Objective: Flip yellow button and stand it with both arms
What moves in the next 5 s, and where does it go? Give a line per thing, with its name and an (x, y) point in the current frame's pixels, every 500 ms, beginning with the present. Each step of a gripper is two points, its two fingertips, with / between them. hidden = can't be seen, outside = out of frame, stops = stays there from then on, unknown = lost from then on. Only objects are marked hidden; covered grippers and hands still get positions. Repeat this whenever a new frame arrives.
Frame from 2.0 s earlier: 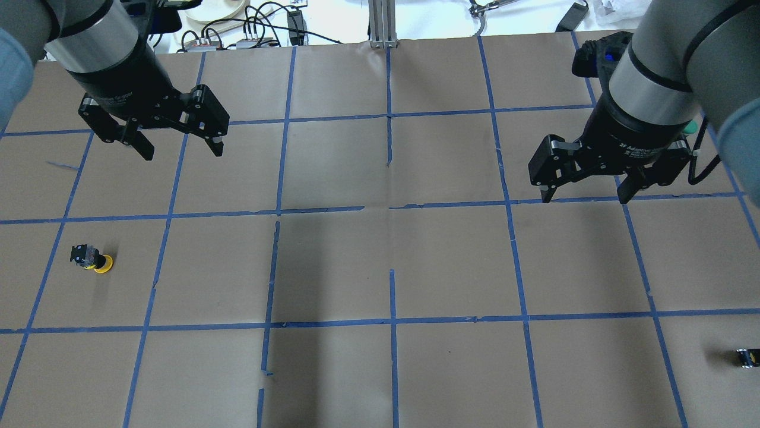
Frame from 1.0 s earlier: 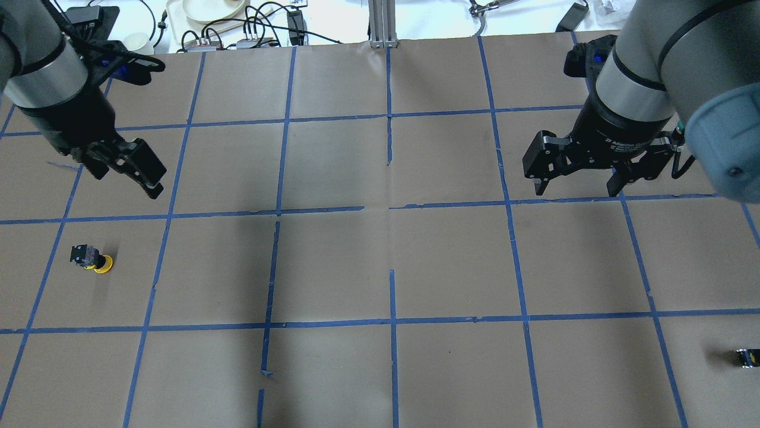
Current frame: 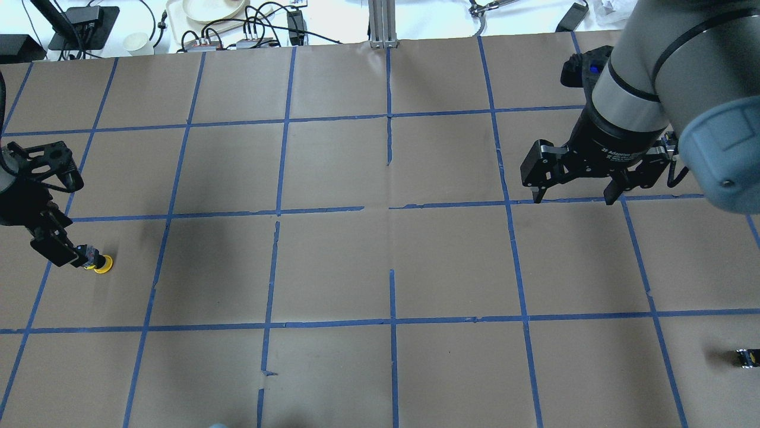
yellow push button: (93, 259) (93, 259) (93, 259) (93, 259) (93, 259) (95, 259) (102, 244) (138, 215) (201, 204) (268, 183) (335, 147)
robot's left gripper: (67, 225)/(82, 260) (67, 223)/(69, 264) (73, 227)/(67, 269) (78, 230)/(70, 271) (83, 235)/(76, 273) (86, 247)/(82, 265) (92, 233)/(90, 250) (125, 202)/(125, 219) (182, 198)/(184, 208) (259, 183)/(257, 182) (330, 154)/(328, 145)
robot's right gripper: (538, 199)/(604, 200) (543, 196)/(611, 198) (548, 187)/(619, 189) (547, 190)/(618, 191) (546, 190)/(616, 192) (545, 192)/(616, 194) (546, 191)/(617, 193) (545, 194)/(615, 197) (537, 189)/(606, 198) (480, 141)/(533, 183) (460, 99)/(494, 160)

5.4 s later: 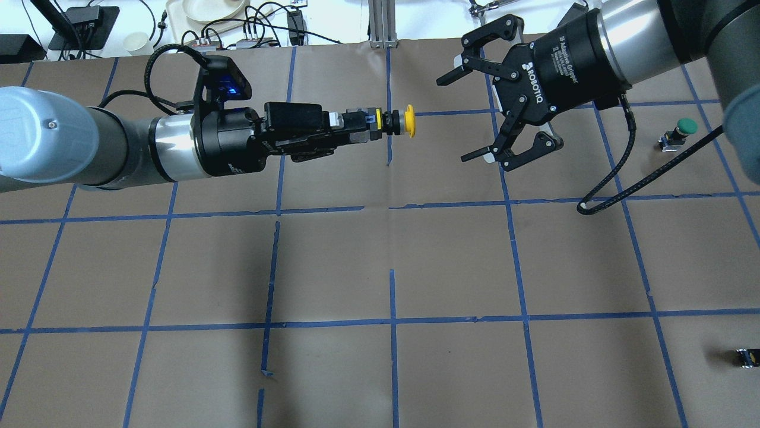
yellow push button: (384, 121) (395, 112) (397, 111) (398, 111) (399, 109) (400, 109) (411, 107) (480, 123) (540, 152) (629, 200) (693, 226)
robot's left gripper: (370, 130)/(369, 119) (381, 121)/(380, 109) (382, 121)/(381, 110) (382, 123)/(381, 111) (382, 123)/(381, 111) (380, 123)/(379, 109) (369, 127)/(365, 99) (323, 159)/(319, 140) (257, 194)/(257, 189) (194, 202)/(213, 215) (165, 168)/(200, 182)
robot's right gripper: (438, 89)/(461, 159) (425, 77)/(443, 151) (416, 64)/(430, 138) (415, 74)/(428, 143) (412, 87)/(421, 135) (411, 96)/(417, 128) (421, 93)/(427, 124) (490, 99)/(499, 128) (562, 134)/(580, 154) (629, 178)/(651, 184) (688, 206)/(706, 200)

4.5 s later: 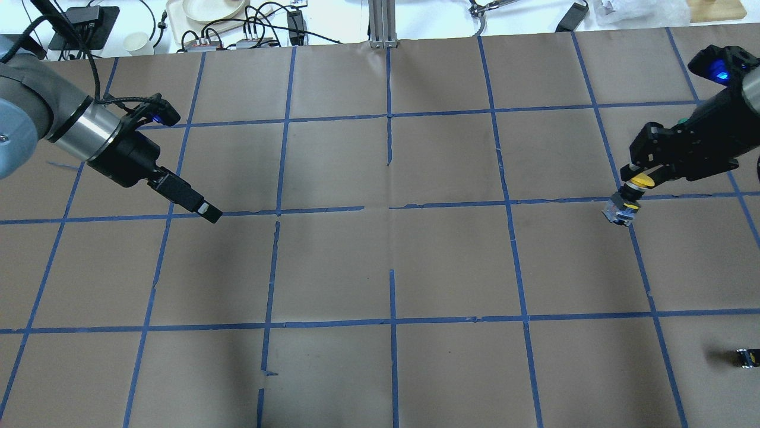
yellow push button: (628, 200) (692, 225) (722, 233) (724, 226) (711, 222) (716, 229) (715, 234) stops
robot's left gripper: (195, 202)/(214, 215) (165, 168)/(200, 183) (177, 156)/(227, 162) (173, 157)/(229, 157) (171, 157)/(229, 153) (170, 156)/(228, 152) (169, 155)/(228, 151) (168, 155)/(227, 150) (167, 154)/(225, 149) (165, 142)/(223, 141) (157, 133)/(216, 134)
robot's right gripper: (628, 178)/(650, 184) (687, 205)/(705, 199) (729, 227)/(740, 213) (727, 223)/(734, 207) (713, 223)/(717, 205) (717, 230)/(720, 212) (720, 235)/(723, 217) (716, 238)/(718, 220) (729, 245)/(737, 206) (747, 224)/outside (726, 196)/outside

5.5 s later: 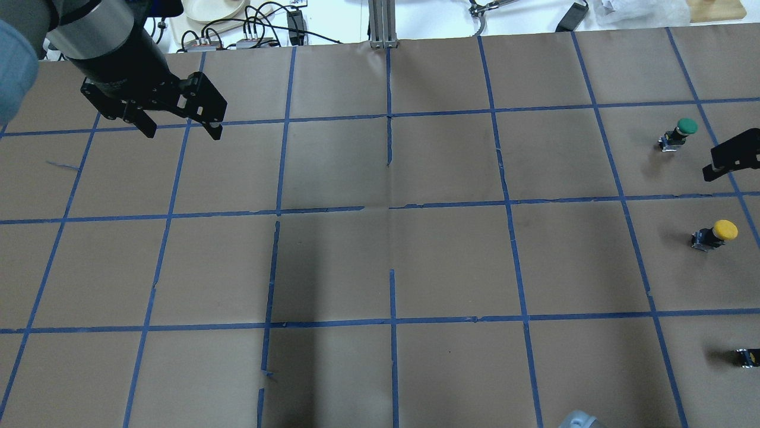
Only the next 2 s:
robot's right gripper: (688, 162)/(749, 176) (619, 145)/(682, 167) (562, 150)/(629, 170) (536, 175)/(608, 188) (550, 180)/(623, 190)

